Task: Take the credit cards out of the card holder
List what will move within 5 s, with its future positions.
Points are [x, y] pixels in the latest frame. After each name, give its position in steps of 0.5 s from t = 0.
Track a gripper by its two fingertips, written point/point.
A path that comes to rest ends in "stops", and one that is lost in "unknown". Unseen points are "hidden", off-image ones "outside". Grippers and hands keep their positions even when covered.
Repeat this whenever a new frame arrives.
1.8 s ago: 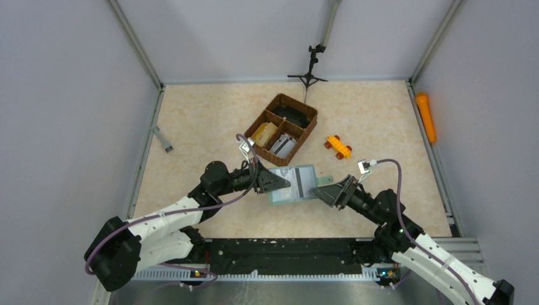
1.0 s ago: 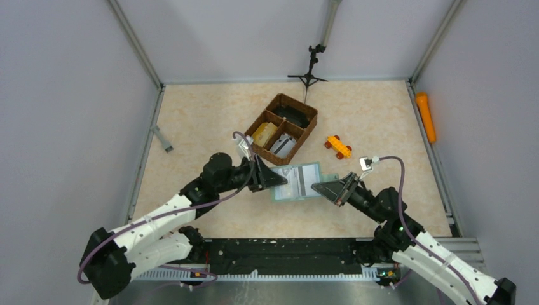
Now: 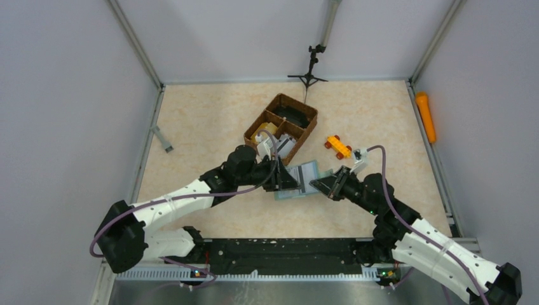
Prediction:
green card holder: [297, 180] [298, 183] [296, 180] [294, 179] [294, 179] [295, 180] [300, 182] [305, 183] [311, 184] [318, 185] [316, 187]
grey card with black stripe: [306, 179] [306, 181] [303, 179] [303, 179] [301, 179] [299, 179] [296, 180] [292, 181] [282, 169] [265, 143] hidden
silver printed card: [286, 183] [287, 184] [285, 182] [283, 181] [283, 181] [284, 182] [289, 184] [294, 185] [300, 186] [308, 187] [306, 189]
robot's left gripper: [296, 186]/[301, 185] [296, 185]/[300, 184] [295, 182]/[296, 181] [293, 180]/[294, 180] [296, 181]/[296, 181] [298, 178]/[298, 178] [297, 184]/[297, 184] [293, 185]/[293, 185] [278, 179]/[278, 179] [261, 145]/[261, 145] [255, 120]/[255, 120]
robot's right gripper: [312, 182]/[312, 182] [312, 184]/[312, 184] [311, 183]/[311, 183] [311, 182]/[311, 182] [308, 183]/[308, 183] [308, 182]/[308, 182] [311, 187]/[311, 187] [316, 186]/[316, 186] [323, 186]/[323, 186] [329, 186]/[329, 186] [327, 188]/[327, 188]

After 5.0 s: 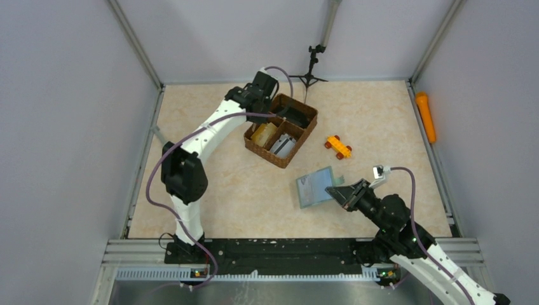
green card holder: [316, 187] [318, 186] [318, 186] [317, 187] [315, 186] [311, 181] [307, 177] [303, 178] [296, 182] [299, 181] [302, 185]
silver printed card: [306, 190] [307, 189] [308, 190] [307, 190] [305, 189] [299, 184] [294, 180] [290, 181] [285, 184] [288, 184] [291, 186]
robot's left gripper: [257, 120]/[257, 120] [266, 126]/[266, 126] [283, 137]/[283, 137] [285, 145]/[285, 145] [269, 136]/[281, 142] [261, 146]/[281, 150] [281, 179]/[288, 178] [292, 181]/[292, 181] [283, 184]/[283, 184] [288, 184]/[288, 184] [291, 187]/[291, 187]
robot's right gripper: [327, 188]/[327, 188] [328, 187]/[329, 187] [328, 187]/[328, 187] [328, 188]/[328, 188] [327, 188]/[327, 188] [324, 183]/[324, 183] [323, 180]/[323, 180] [323, 180]/[322, 180] [324, 175]/[330, 173] [299, 190]/[301, 188] [298, 187]/[300, 186]

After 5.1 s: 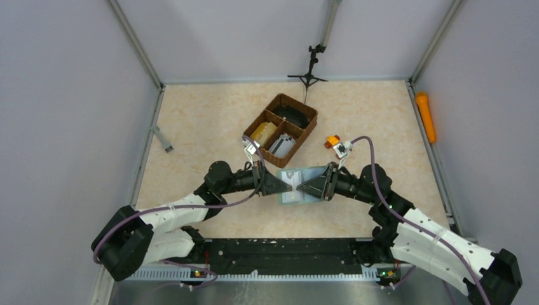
green card holder: [302, 185] [304, 187] [302, 188] [301, 189] [299, 189] [296, 186] [298, 187] [300, 188] [273, 176] [255, 186] [254, 191]
silver printed card: [291, 186] [293, 188] [293, 189] [291, 190] [290, 190] [288, 188] [294, 188] [301, 188] [304, 174] [293, 149] [288, 139]
robot's left gripper: [292, 188]/[292, 188] [294, 189]/[294, 190] [291, 192]/[291, 192] [289, 193]/[289, 193] [288, 192]/[288, 192] [287, 191]/[287, 191] [290, 192]/[290, 192] [288, 191]/[288, 191] [267, 179]/[267, 179] [250, 190]/[250, 190] [249, 194]/[249, 194]
robot's right gripper: [297, 187]/[299, 186] [301, 187]/[301, 187] [302, 188]/[302, 187] [302, 189]/[302, 189] [304, 189]/[304, 189] [303, 189]/[303, 189] [303, 189]/[303, 189] [307, 189]/[307, 189] [311, 177]/[311, 177] [298, 151]/[298, 151] [290, 138]/[290, 138]

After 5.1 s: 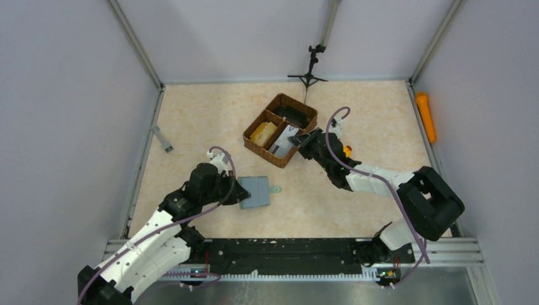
green card holder: [254, 192] [257, 194] [259, 195] [260, 195] [261, 195] [262, 195] [263, 195] stops
robot's left gripper: [249, 195]/[249, 195] [250, 197]/[250, 197] [254, 199]/[254, 199] [261, 209]/[263, 208] [260, 208]/[267, 207] [263, 206]/[266, 206] [262, 207]/[264, 207] [262, 207]/[262, 207] stops
robot's right gripper: [290, 138]/[290, 138] [284, 136]/[284, 137] [284, 132]/[292, 139] [286, 191]/[295, 190] [281, 216]/[288, 214] [278, 215]/[283, 214] [275, 214]/[281, 212] [267, 211]/[272, 209] [270, 211]/[273, 210] [269, 206]/[273, 205] [265, 208]/[275, 204]

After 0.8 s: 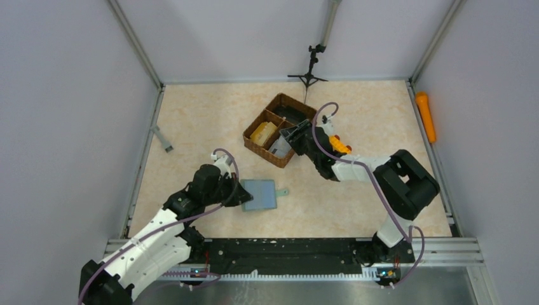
robot's left gripper: [252, 197]/[252, 197] [258, 205]/[258, 205] [261, 209]/[267, 208] [262, 205]/[265, 204] [262, 207]/[266, 207] [262, 207]/[262, 207] stops
robot's right gripper: [281, 131]/[287, 138] [292, 159]/[300, 162] [283, 206]/[290, 205] [279, 215]/[284, 214] [278, 215]/[283, 214] [272, 212]/[277, 211] [266, 211]/[270, 209] [271, 207]/[272, 206] [268, 207]/[273, 205] [270, 208]/[287, 203] [285, 212]/[303, 209]

